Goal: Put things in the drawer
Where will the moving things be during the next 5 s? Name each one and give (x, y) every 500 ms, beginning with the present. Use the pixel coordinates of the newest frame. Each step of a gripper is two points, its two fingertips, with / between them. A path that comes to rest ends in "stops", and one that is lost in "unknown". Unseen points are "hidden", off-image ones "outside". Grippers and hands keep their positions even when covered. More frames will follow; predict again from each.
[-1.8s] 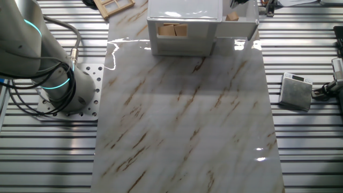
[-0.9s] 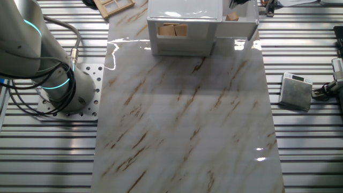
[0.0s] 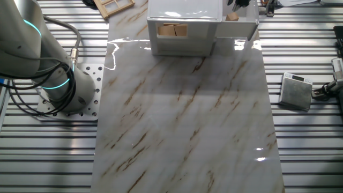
white plastic drawer: (224, 16) (224, 16) (224, 16) (224, 16) (224, 16) (224, 16) (224, 16) (224, 16) (221, 16) (215, 16) (207, 16)
small wooden block: (232, 17) (232, 17) (232, 17) (232, 17) (232, 17) (232, 17) (232, 17) (232, 17) (230, 18) (223, 18) hidden
gripper: (229, 5)/(233, 9) (229, 5)/(233, 10) (232, 6)/(235, 9) (254, 12)/(254, 12) (265, 18)/(265, 18) (265, 20)/(265, 20) (265, 19)/(265, 19) (262, 19)/(262, 19) (257, 20)/(257, 20) (250, 19)/(250, 19) (242, 19)/(242, 19)

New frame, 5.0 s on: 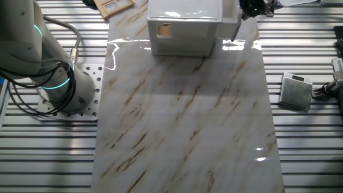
white plastic drawer: (207, 16) (200, 16) (193, 15) (188, 15) stops
gripper: (242, 19)/(242, 19) (236, 19)/(236, 19) (230, 19)/(230, 19) (224, 18)/(224, 18) (223, 17)/(223, 17) (224, 17)/(224, 17) (231, 19)/(231, 19) (227, 30)/(227, 30) (227, 31)/(227, 31) (226, 33)/(226, 33) (236, 56)/(236, 56)

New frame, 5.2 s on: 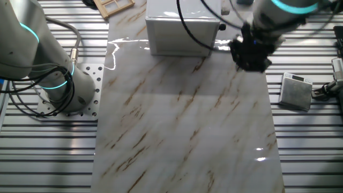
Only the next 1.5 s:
gripper: (238, 67)/(238, 67) (234, 62)/(234, 62) (233, 62)/(234, 63) (234, 67)/(237, 70)

